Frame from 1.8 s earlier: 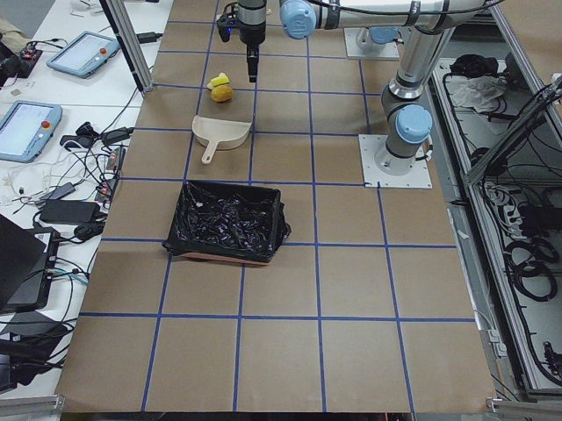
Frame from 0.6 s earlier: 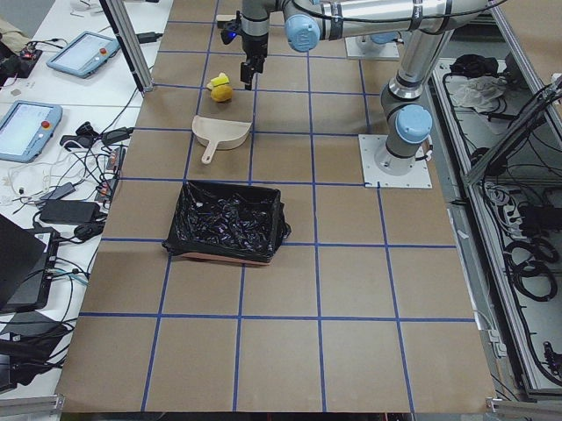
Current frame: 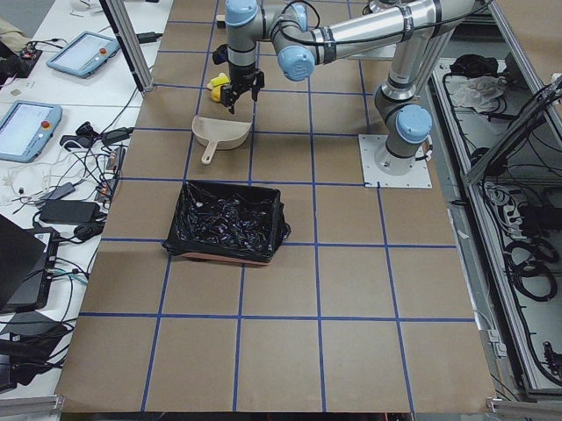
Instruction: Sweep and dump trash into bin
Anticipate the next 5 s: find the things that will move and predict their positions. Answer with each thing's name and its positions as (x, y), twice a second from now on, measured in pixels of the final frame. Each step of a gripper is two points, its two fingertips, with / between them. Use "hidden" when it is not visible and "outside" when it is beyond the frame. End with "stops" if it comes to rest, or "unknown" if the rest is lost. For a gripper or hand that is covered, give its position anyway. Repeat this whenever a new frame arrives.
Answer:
robot's left gripper: (232, 114)/(253, 103) (213, 124)/(239, 120) (204, 134)/(229, 132) (199, 140)/(224, 139) (197, 144)/(221, 145) (196, 146)/(220, 148) (200, 149)/(223, 152) (204, 152)/(221, 154) stops
robot's right gripper: outside outside outside (258, 3)/outside (257, 9)/outside (260, 16)/(260, 6) (262, 20)/(262, 12) (262, 21)/(263, 15) (262, 20)/(262, 17) (261, 19)/(262, 16) (256, 23)/(256, 21)

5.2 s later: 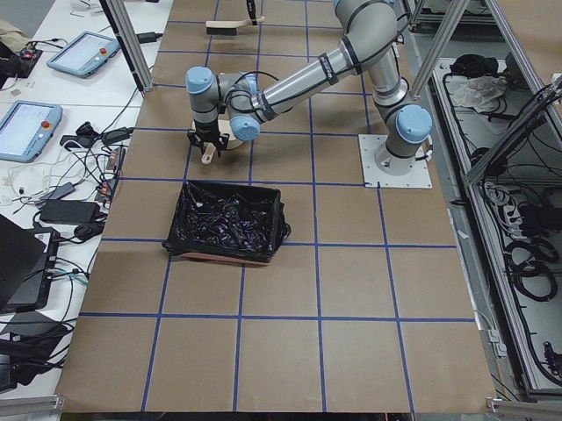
hand brush with black bristles: (230, 25) (230, 38) (230, 50) (232, 60) (232, 66) (232, 73) hidden hidden hidden hidden hidden
robot's right gripper: (254, 28)/(254, 25) (254, 41)/(254, 39) (257, 53)/(258, 50) (258, 61)/(259, 58) (257, 69)/(258, 66) (259, 75)/(260, 72) (261, 85)/(262, 81) (264, 93)/(265, 90) (266, 98)/(267, 95) (264, 109)/(265, 106) (265, 115)/(267, 112)

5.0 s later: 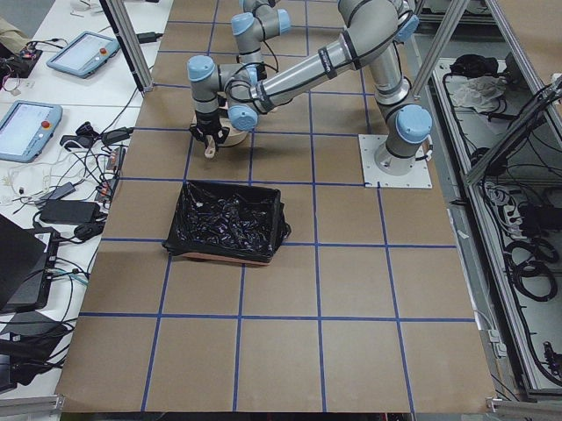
robot's right gripper: (265, 116)/(267, 113) (263, 111)/(265, 109) (257, 86)/(259, 84) (257, 65)/(258, 62) (254, 70)/(254, 67) (250, 79)/(250, 75) (251, 84)/(251, 80) (253, 90)/(253, 86) (258, 101)/(258, 97) (262, 109)/(262, 105) (267, 116)/(267, 112)

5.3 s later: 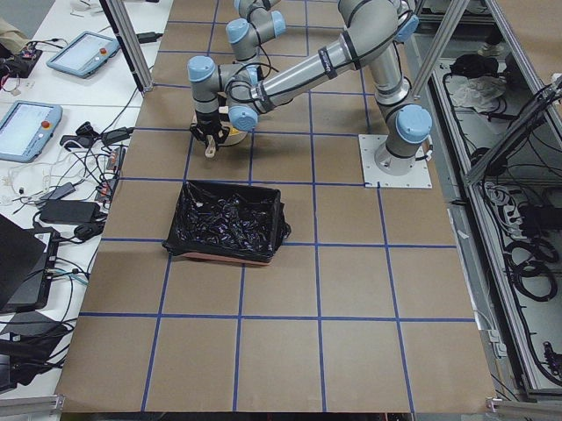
beige dustpan: (219, 130) (219, 130) (218, 130) (216, 131) (214, 132) (211, 137) (209, 147) (215, 175) (221, 202) (229, 216) (236, 223)
hand brush with black bristles: hidden hidden hidden hidden (232, 8) (233, 9) (235, 13) (237, 15) stops
yellow sponge: hidden hidden hidden hidden hidden hidden (198, 141) (208, 167) (219, 192) (226, 206) (232, 213)
pale yellow lumpy food scrap: hidden hidden hidden hidden hidden hidden hidden hidden (224, 209) (231, 220) (238, 226)
robot's left gripper: (209, 149)/(217, 150) (209, 149)/(217, 150) (209, 148)/(217, 149) (207, 147)/(216, 148) (206, 150)/(215, 151) (207, 160)/(216, 159) (209, 173)/(220, 172) (225, 202)/(236, 199) (250, 228)/(260, 223) (263, 241)/(273, 234) (272, 251)/(281, 244)
robot's right gripper: (265, 115)/(265, 112) (258, 106)/(258, 102) (251, 77)/(252, 73) (249, 38)/(250, 34) (254, 17)/(254, 14) (258, 8)/(259, 6) (260, 14)/(260, 11) (259, 16)/(259, 13) stops

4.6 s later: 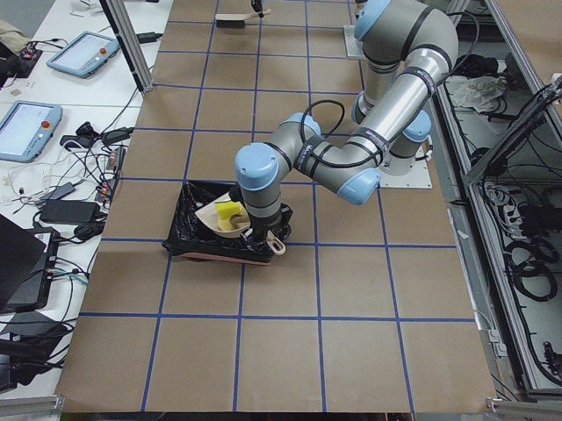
beige dustpan: (231, 219) (237, 224) (243, 228) (250, 231) (255, 228) (262, 229) (266, 231) (268, 229) (269, 225) (268, 222) (267, 220)
yellow sponge: (228, 210) (234, 214) (239, 218) (244, 221) (250, 217) (255, 220) (257, 224) (254, 224) (247, 220) (243, 217) (242, 215)
pale yellow lumpy food scrap: (234, 223) (239, 227) (245, 231) (250, 233) (256, 230) (262, 232) (264, 236) (262, 236) (255, 233) (251, 230) (249, 227)
robot's left gripper: (266, 243)/(275, 237) (274, 252)/(283, 245) (282, 250)/(290, 243) (286, 246)/(294, 238) (292, 240)/(300, 231) (298, 240)/(306, 232) (301, 238)/(308, 229) (306, 232)/(312, 222) (301, 225)/(307, 215) (297, 218)/(304, 209) (291, 221)/(300, 212)
robot's right gripper: (262, 20)/(262, 17) (260, 18)/(261, 12) (257, 1)/outside outside outside outside outside outside outside stops

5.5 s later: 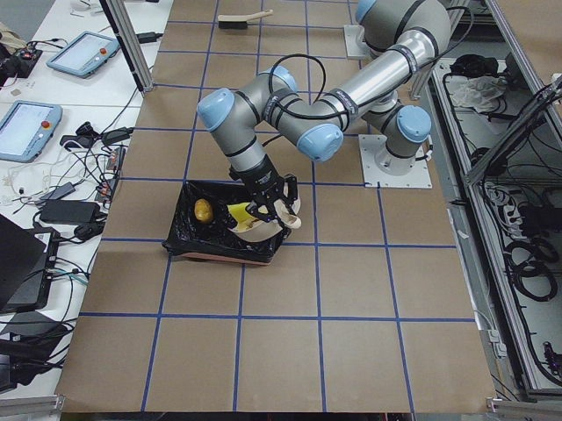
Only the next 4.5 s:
beige dustpan: (265, 218) (264, 214) (262, 213) (259, 212) (257, 211) (248, 188) (238, 158) (228, 128) (223, 120) (220, 121)
robot's left gripper: (285, 227)/(294, 219) (273, 225)/(284, 218) (261, 226)/(274, 220) (253, 221)/(266, 216) (250, 216)/(263, 211) (248, 211)/(261, 206) (235, 188)/(248, 185) (216, 152)/(227, 152) (206, 126)/(216, 127) (200, 135)/(209, 137)

